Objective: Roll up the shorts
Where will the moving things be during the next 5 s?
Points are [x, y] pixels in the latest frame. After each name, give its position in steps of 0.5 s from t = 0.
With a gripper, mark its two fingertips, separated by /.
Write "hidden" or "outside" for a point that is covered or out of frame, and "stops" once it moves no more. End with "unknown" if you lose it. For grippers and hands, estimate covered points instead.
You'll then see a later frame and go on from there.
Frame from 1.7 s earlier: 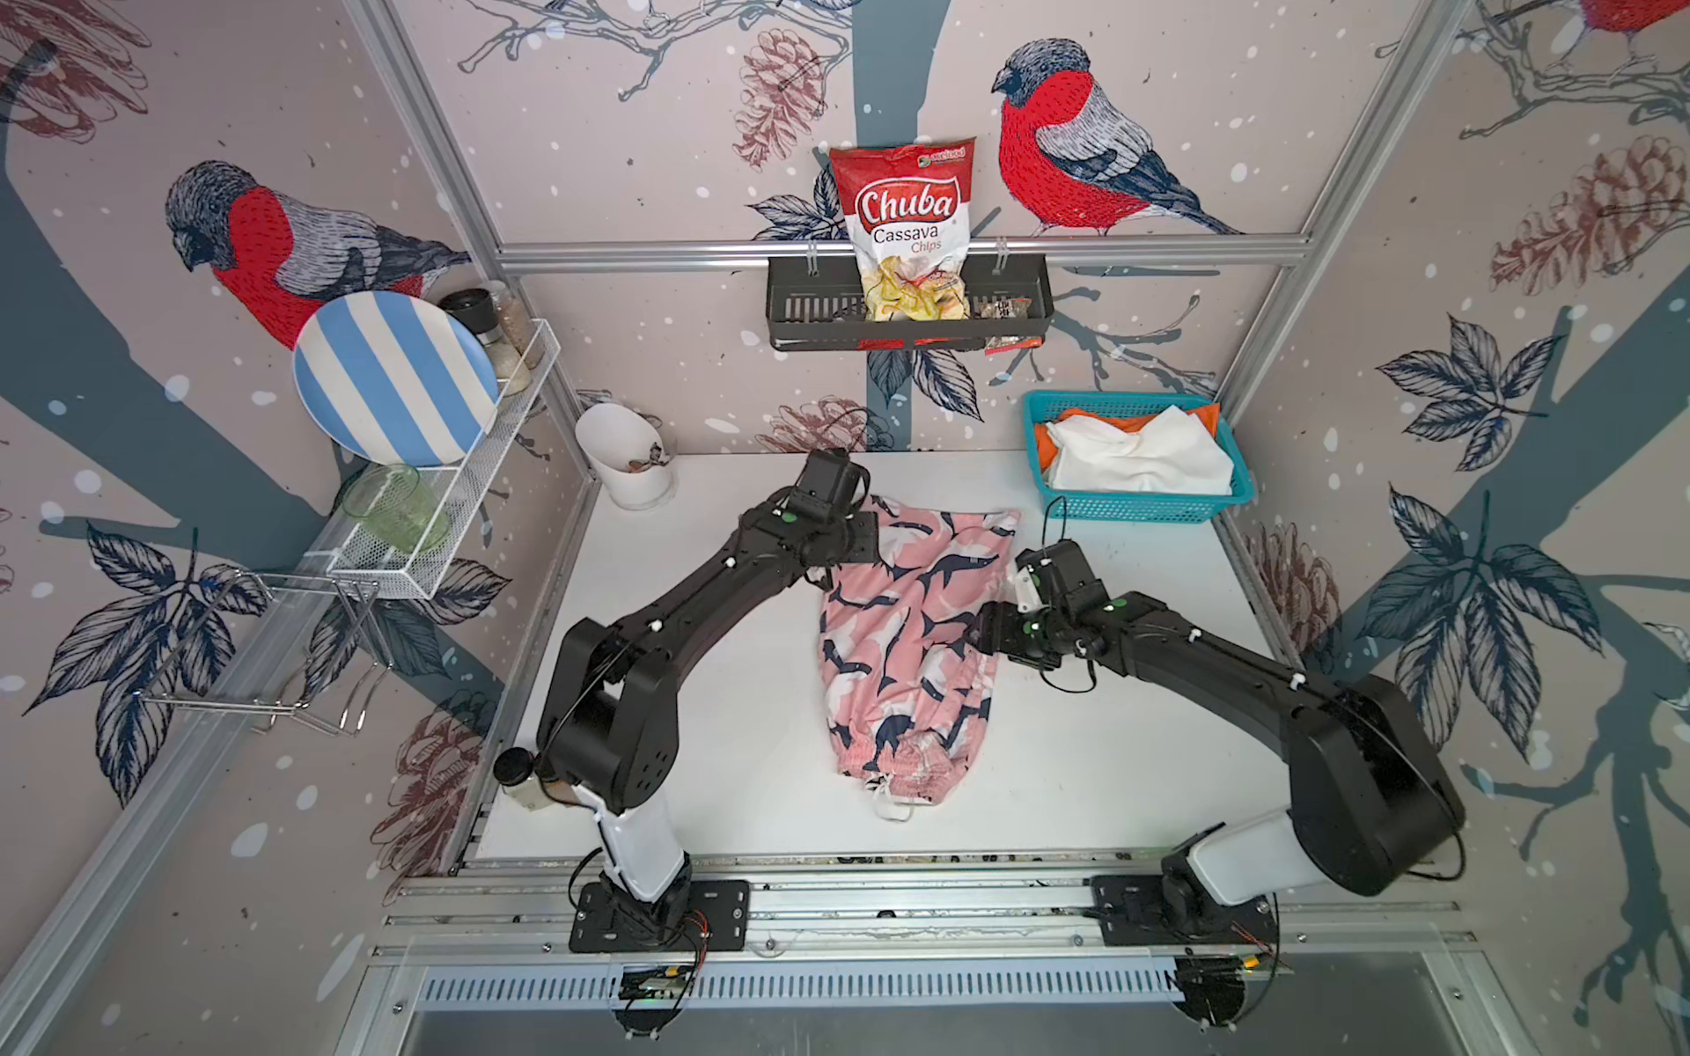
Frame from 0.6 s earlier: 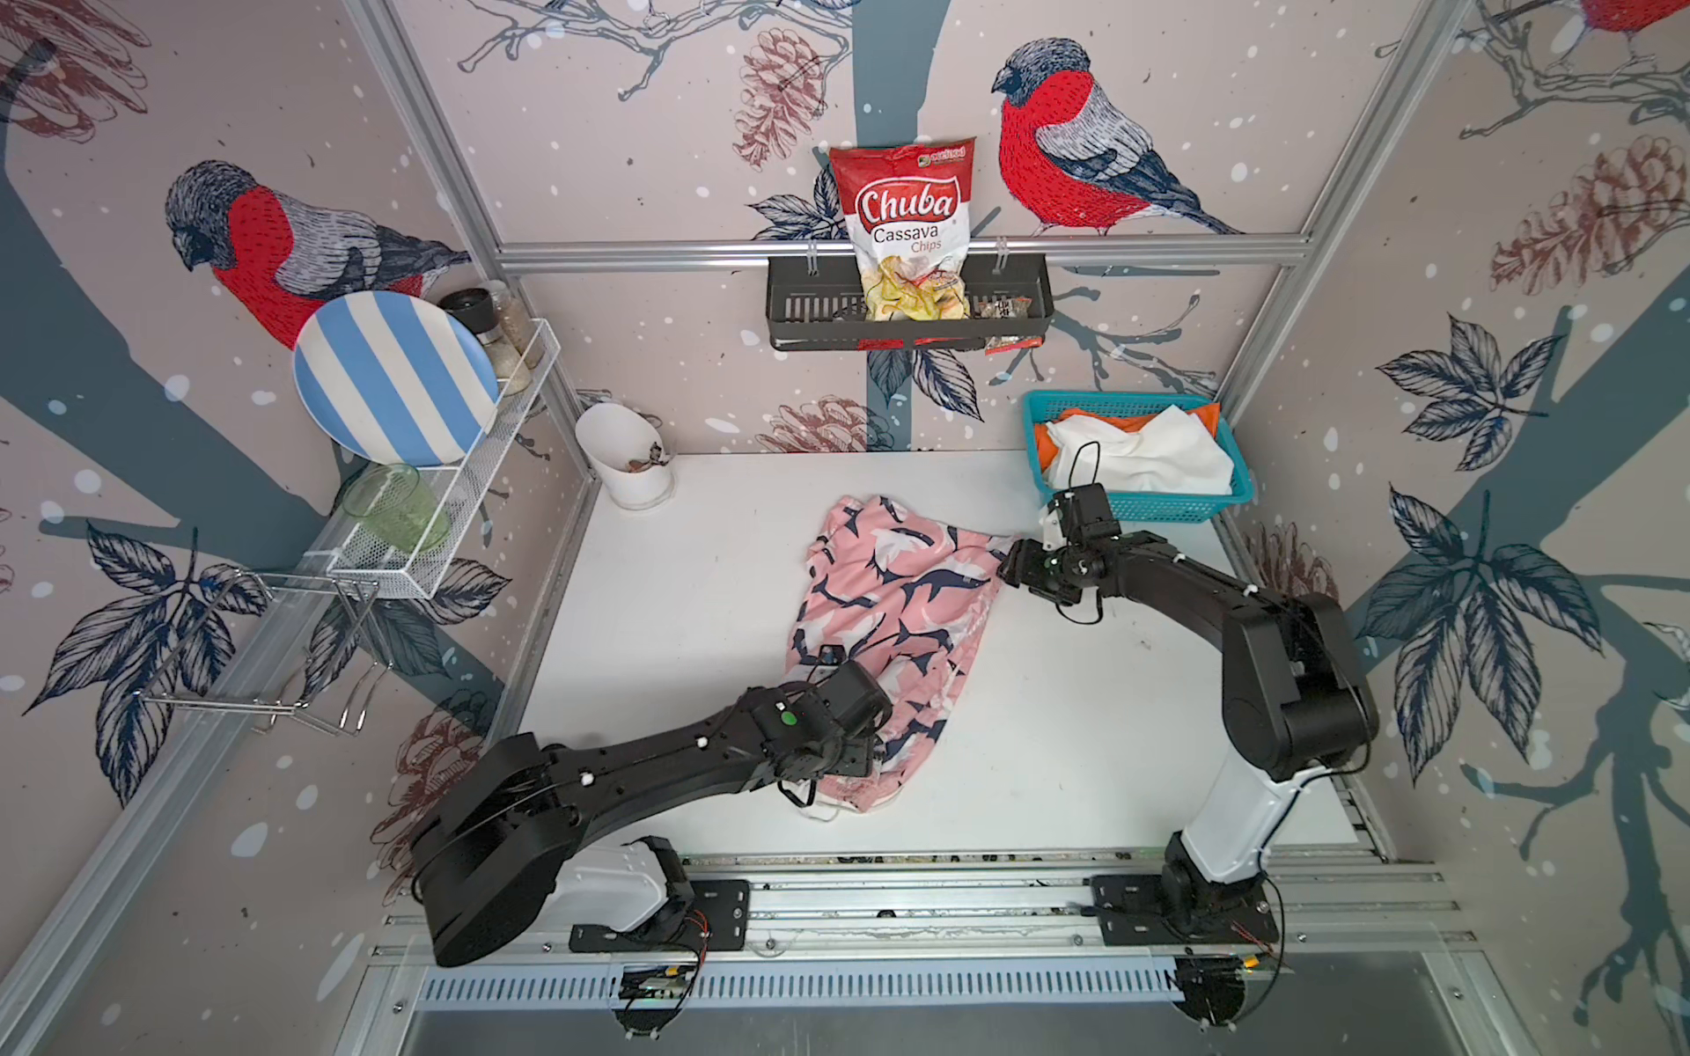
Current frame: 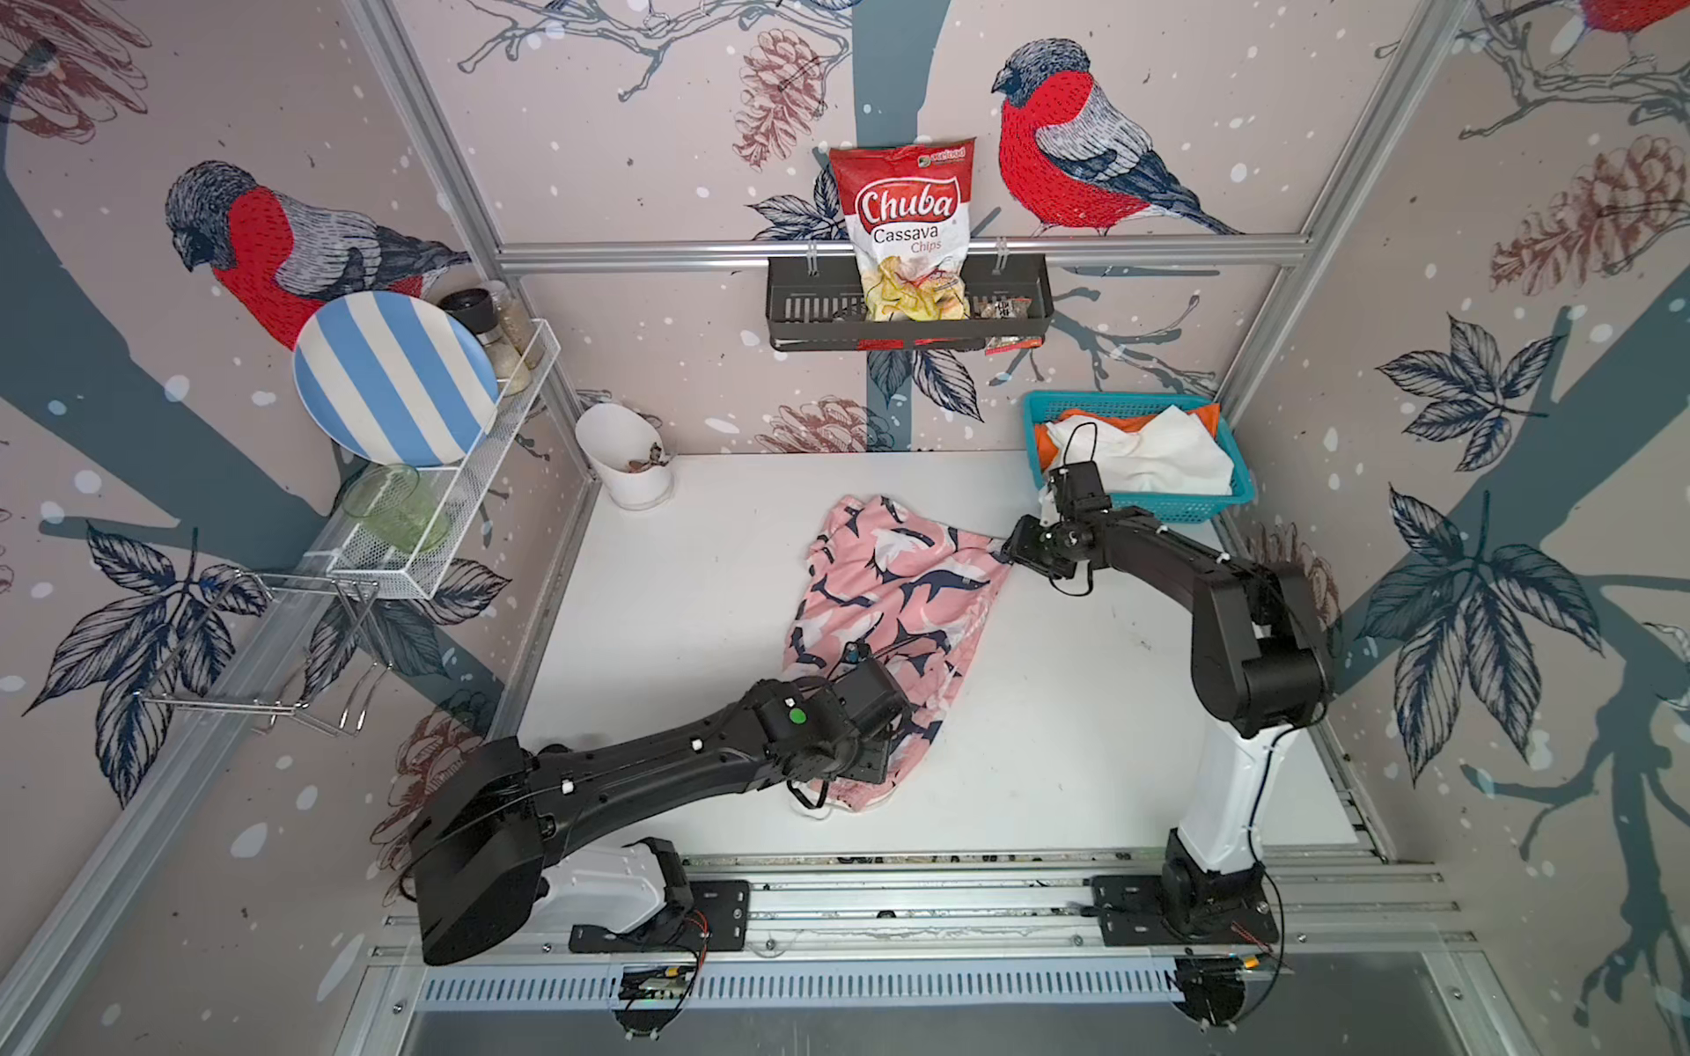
pink shark-print shorts: [890, 642] [890, 643] [890, 644] [889, 647] [887, 652] [887, 655] [888, 657] [890, 656] [894, 644] [926, 631] [945, 644]
robot's left gripper: [842, 742]/[883, 750] [853, 768]/[867, 771] [855, 738]/[856, 738] [853, 773]/[854, 773] [860, 793]/[887, 808] [830, 729]/[847, 732] [834, 743]/[852, 741] [798, 628]/[825, 622] [810, 561]/[837, 555] [854, 501]/[883, 498] [868, 517]/[893, 516]
robot's right gripper: [1001, 550]/[1022, 559] [1011, 548]/[1013, 549] [979, 474]/[979, 474] [988, 539]/[988, 540] [983, 527]/[1002, 535] [925, 587]/[954, 589] [969, 593]/[989, 599] [888, 688]/[908, 687] [920, 748]/[934, 749] [987, 723]/[1002, 724] [999, 704]/[1015, 705]

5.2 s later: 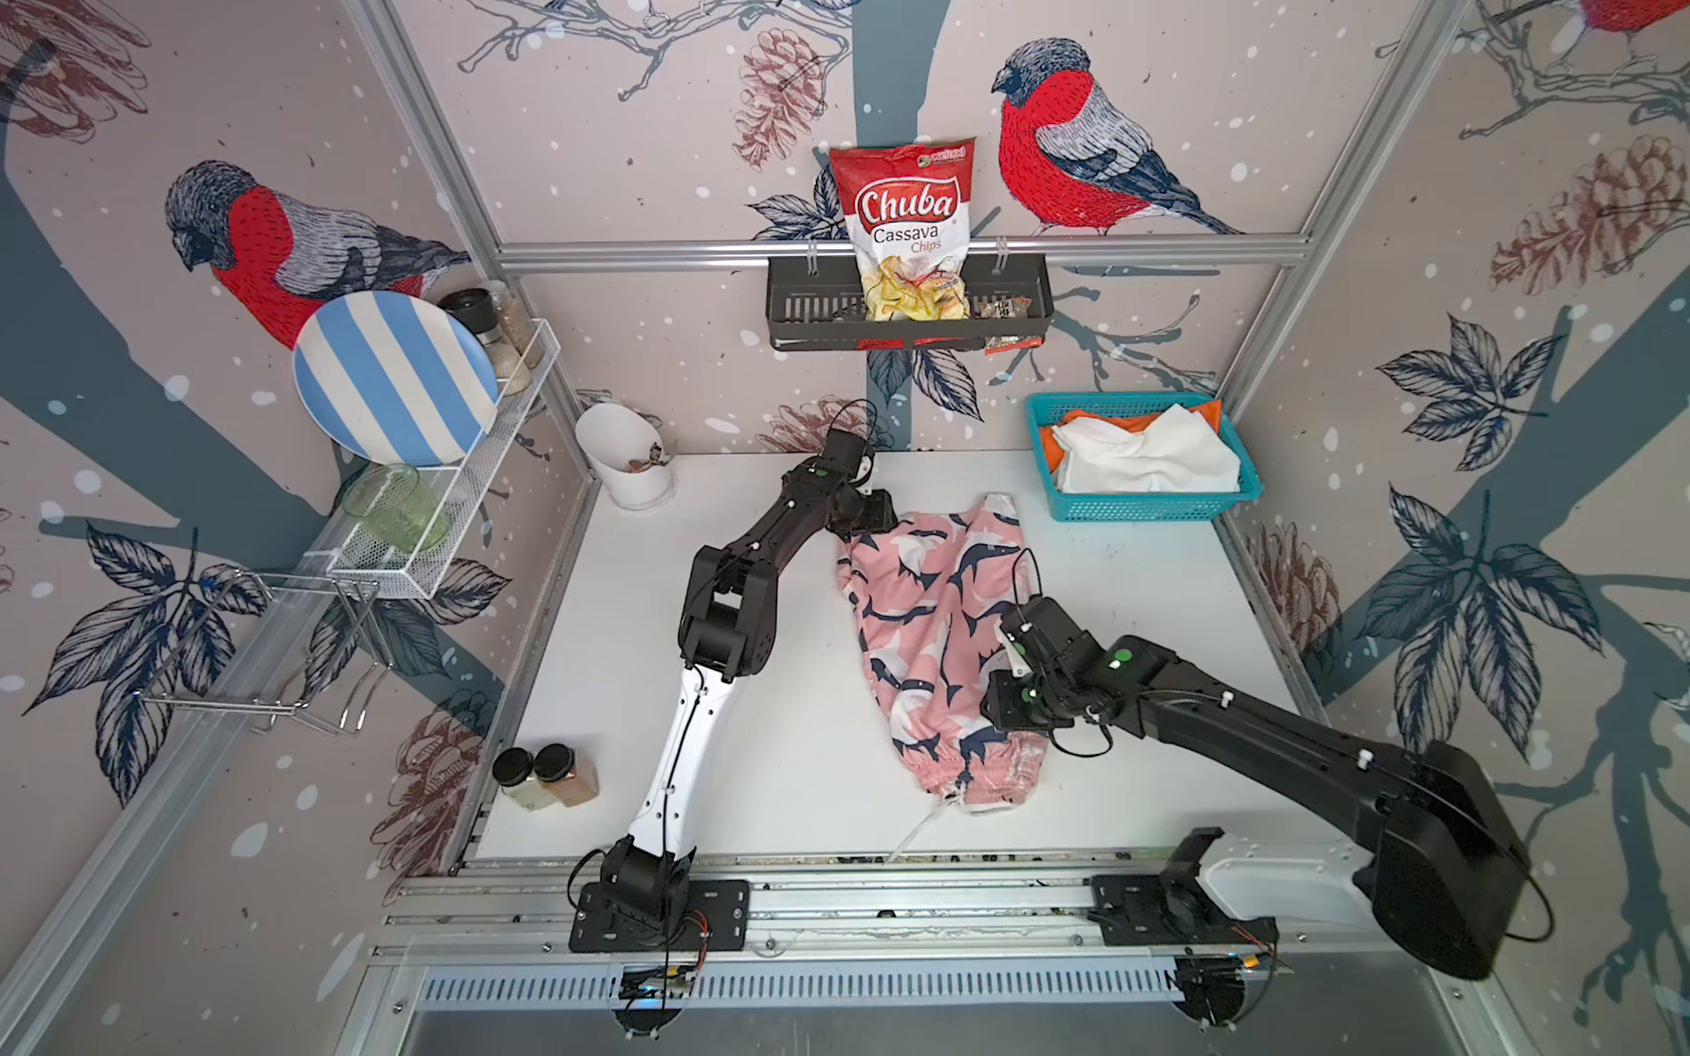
pink shark-print shorts: [945, 644] [932, 631] [912, 628] [886, 620] [870, 610] [867, 610] [870, 603] [870, 595] stops
robot's left gripper: [877, 523]/[898, 522] [880, 497]/[881, 497] [829, 515]/[830, 515] [786, 495]/[809, 494] [830, 505]/[856, 505] [843, 689]/[857, 690] [838, 702]/[846, 702] [841, 697]/[849, 697] [838, 696]/[845, 696] [803, 669]/[828, 666] [783, 685]/[818, 678]
robot's right gripper: [983, 709]/[1000, 709] [988, 751]/[999, 752] [975, 745]/[984, 747] [943, 741]/[959, 744] [898, 654]/[923, 658] [924, 696]/[959, 661] [927, 773]/[939, 705] [900, 768]/[910, 705] [923, 712]/[924, 709] [890, 736]/[890, 734] [874, 712]/[875, 712]

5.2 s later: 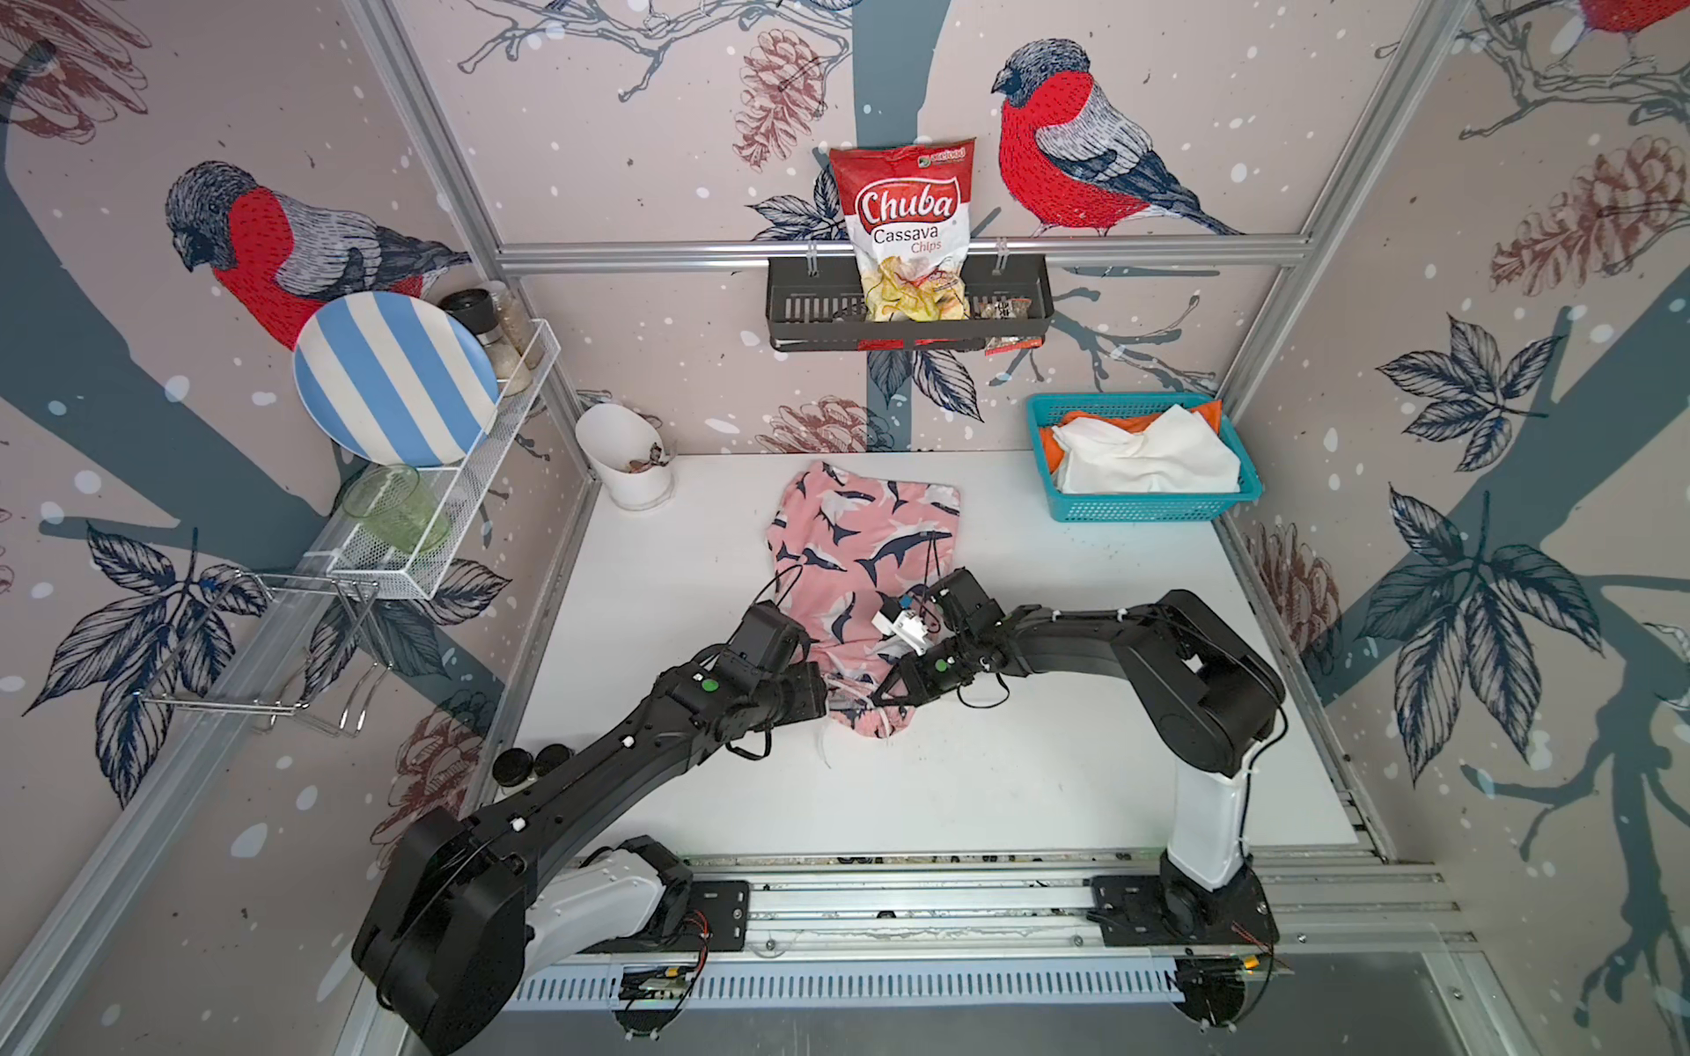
robot's left gripper: [786, 696]/[824, 688] [792, 699]/[840, 683] [815, 689]/[816, 689] [813, 690]/[815, 689] [806, 696]/[807, 695] [808, 694]/[810, 694] [806, 699]/[807, 698] [809, 694]/[810, 693] [807, 700]/[809, 700] [777, 701]/[798, 692] [765, 690]/[787, 682]
robot's right gripper: [875, 702]/[876, 702] [876, 709]/[877, 708] [866, 706]/[884, 689] [838, 740]/[859, 672] [828, 725]/[854, 661] [842, 742]/[864, 675] [832, 752]/[855, 686] [847, 755]/[867, 688] [849, 720]/[851, 713] [822, 733]/[823, 732] [828, 704]/[828, 704]

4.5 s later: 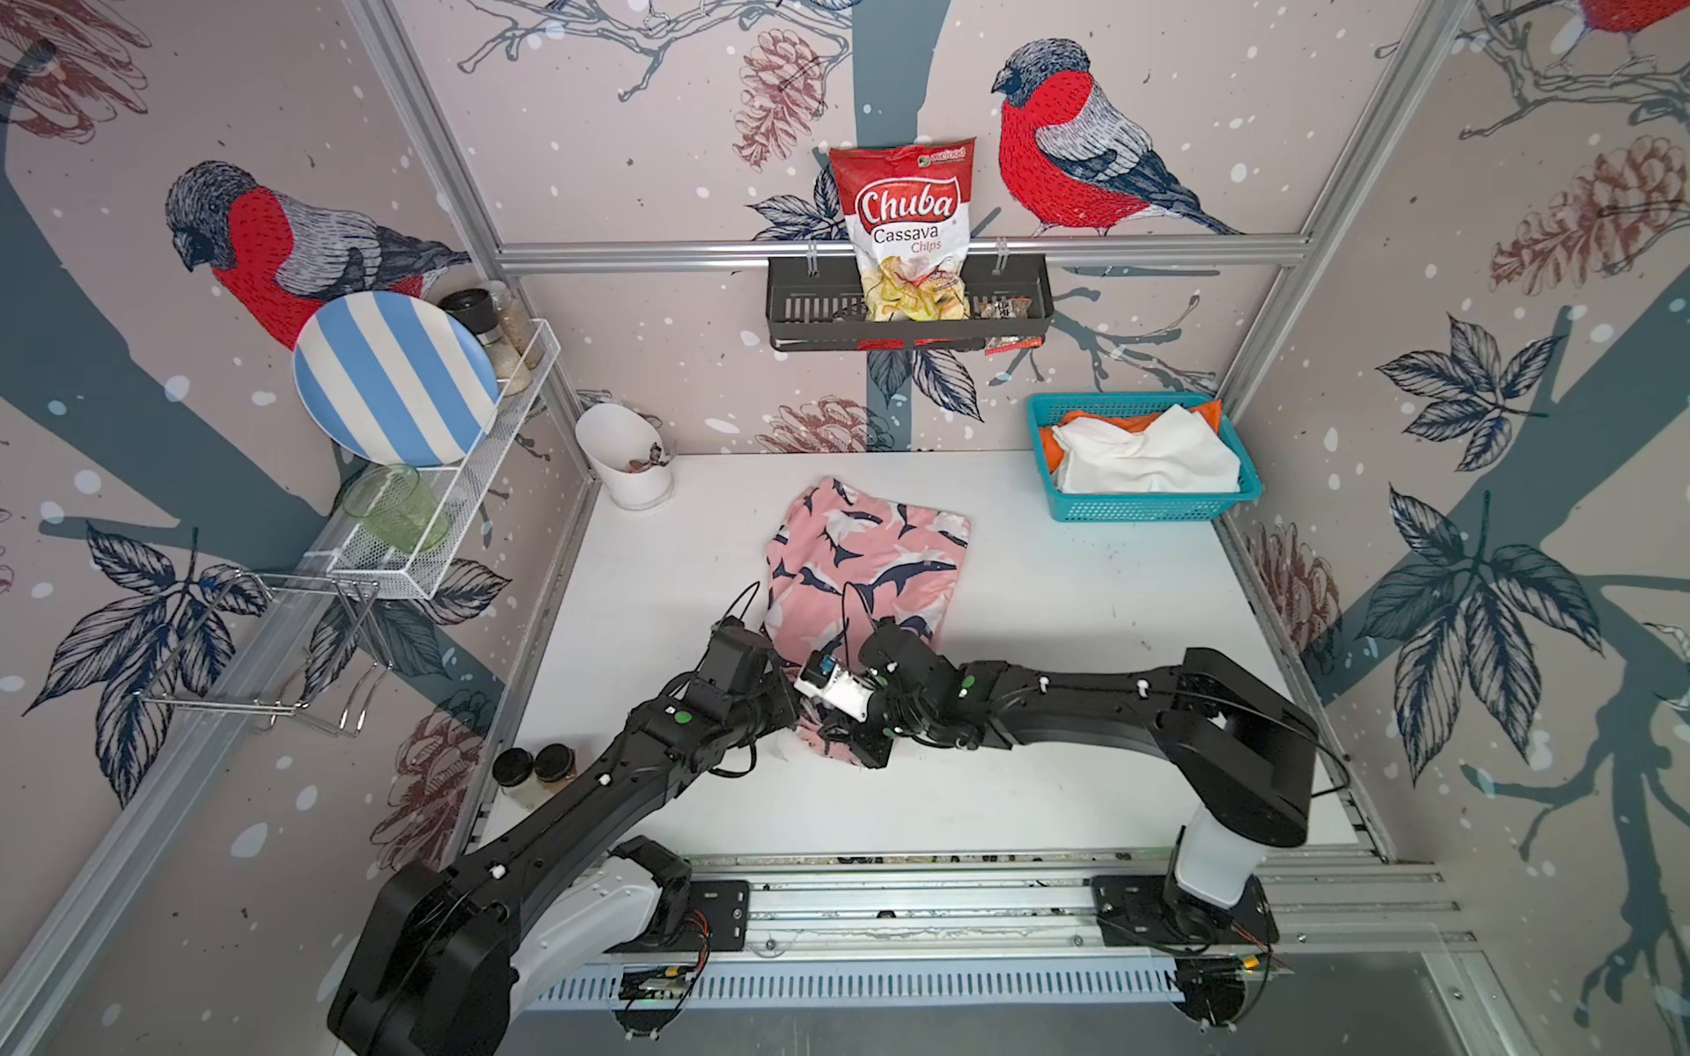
pink shark-print shorts: [861, 602] [869, 597] [878, 592] [892, 580] [890, 574] [878, 587] [864, 604] [867, 610] [884, 612] stops
robot's left gripper: [777, 701]/[798, 692] [765, 690]/[787, 681] [785, 686]/[788, 685] [800, 671]/[803, 671] [800, 669]/[803, 668] [786, 674]/[800, 670] [768, 702]/[806, 682] [767, 705]/[808, 678] [779, 712]/[819, 681] [799, 695]/[804, 692] [799, 696]/[803, 693]
robot's right gripper: [822, 733]/[823, 732] [828, 704]/[828, 704] [840, 696]/[847, 691] [832, 717]/[844, 688] [844, 736]/[863, 684] [862, 685]/[862, 685] [833, 728]/[834, 728] [836, 723]/[837, 723] [827, 725]/[828, 725] [832, 700]/[865, 682] [872, 653]/[919, 618]

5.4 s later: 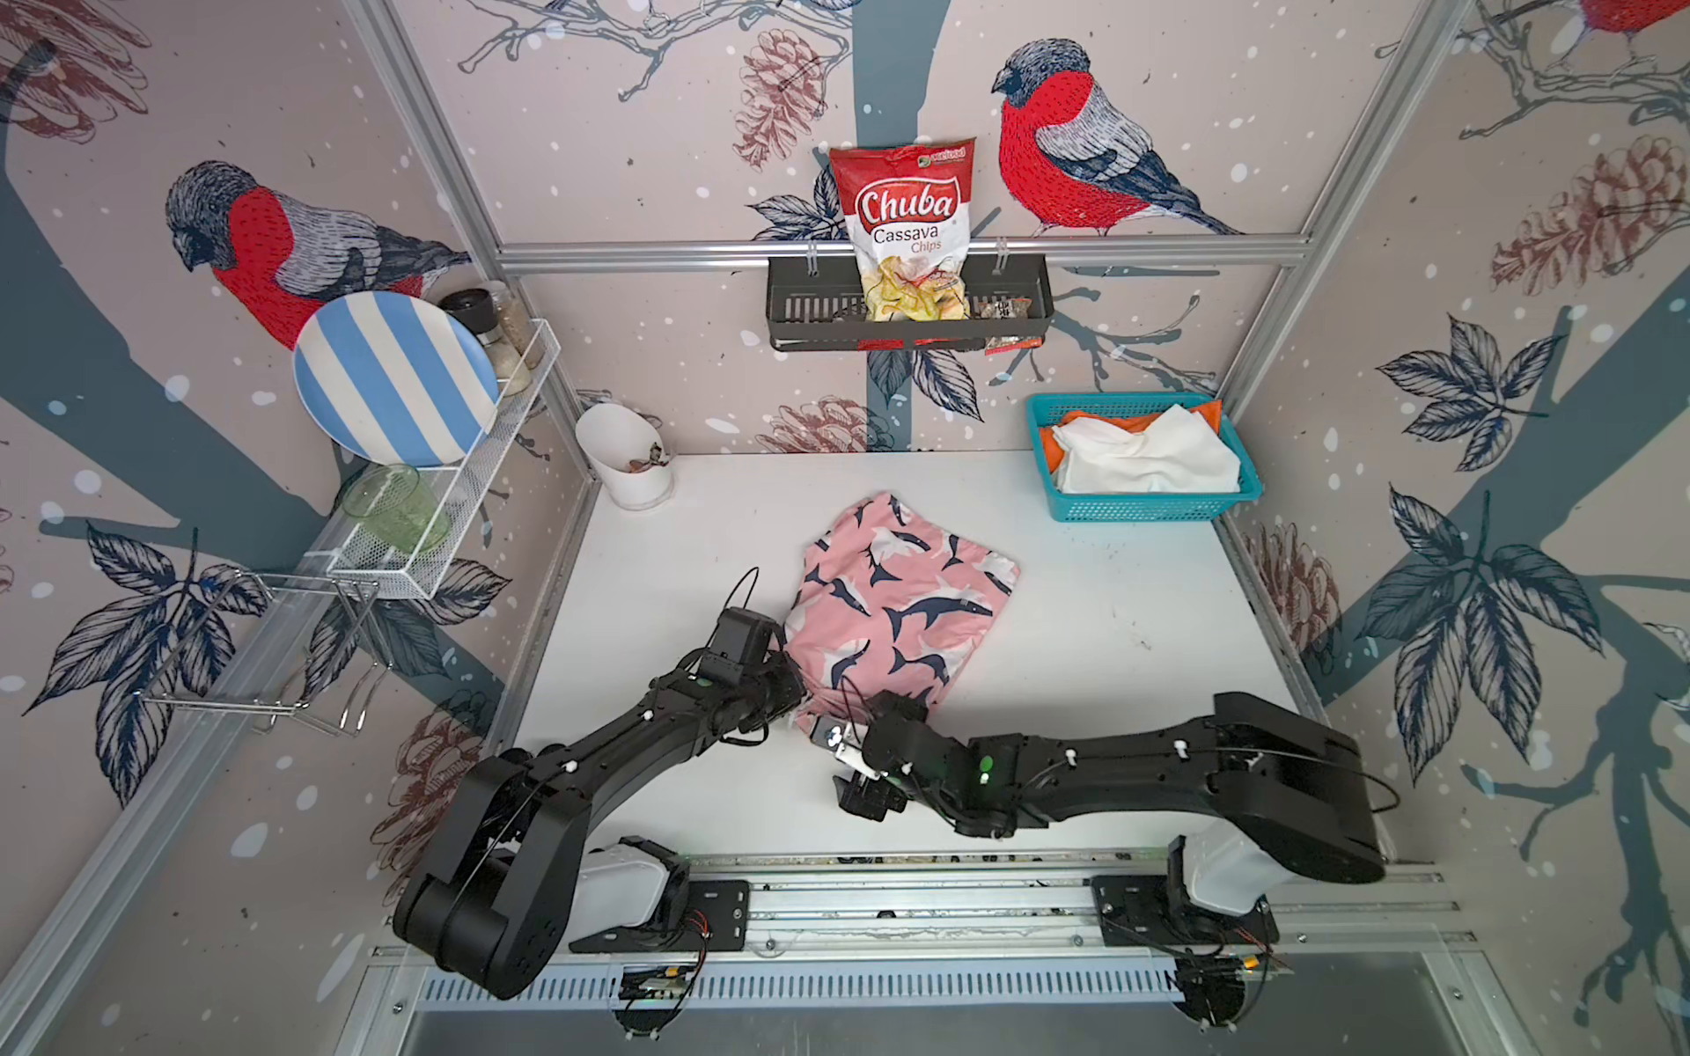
pink shark-print shorts: [892, 612] [884, 638] [876, 663] [876, 670] [875, 666] [895, 670] [907, 673] [908, 668] [906, 662] [904, 655] [898, 640]
robot's left gripper: [797, 690]/[802, 687] [797, 692]/[801, 689] [750, 665]/[793, 645] [763, 681]/[803, 667] [798, 625]/[821, 616] [865, 635]/[881, 628] [876, 629]/[889, 623] [824, 595]/[848, 587] [824, 710]/[845, 704] stops
robot's right gripper: [838, 777]/[864, 706] [842, 739]/[846, 729] [809, 748]/[810, 746] [837, 739]/[839, 739] [851, 725]/[852, 724] [841, 759]/[842, 756] [842, 797]/[844, 795] [860, 783]/[861, 783] [851, 776]/[853, 776] [857, 753]/[871, 752] [845, 753]/[873, 716]

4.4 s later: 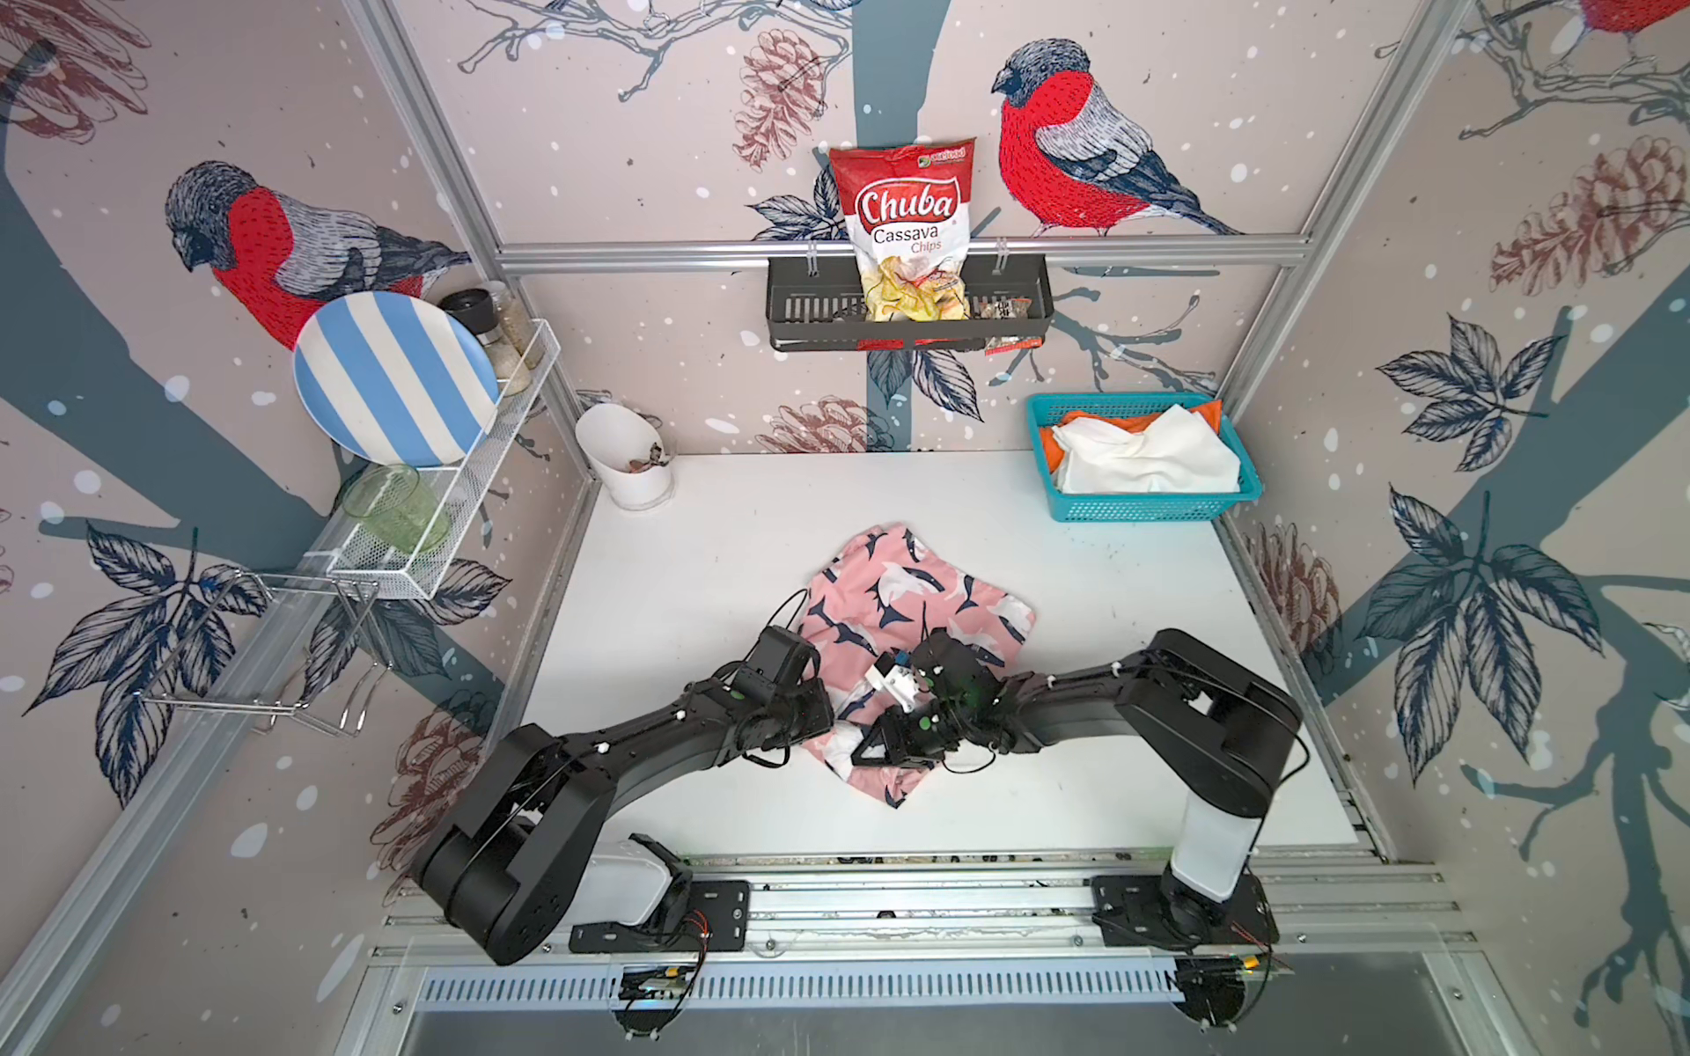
pink shark-print shorts: [906, 657] [899, 643] [893, 629] [887, 622] [887, 644] [898, 636] [908, 627] [908, 623] [907, 627] [903, 659] [903, 677]
robot's left gripper: [814, 726]/[828, 720] [823, 709]/[837, 704] [821, 708]/[837, 702] [797, 699]/[819, 690] [767, 652]/[800, 639] [782, 701]/[808, 690] [792, 686]/[812, 678] [793, 685]/[814, 677] [794, 682]/[815, 674] [787, 683]/[813, 675] [771, 658]/[805, 647]
robot's right gripper: [853, 763]/[861, 763] [849, 744]/[876, 716] [854, 780]/[876, 732] [862, 742]/[862, 742] [859, 757]/[861, 757] [867, 749]/[869, 749] [845, 727]/[874, 701] [834, 753]/[862, 704] [867, 734]/[879, 716] [853, 754]/[855, 752] [855, 758]/[856, 757]

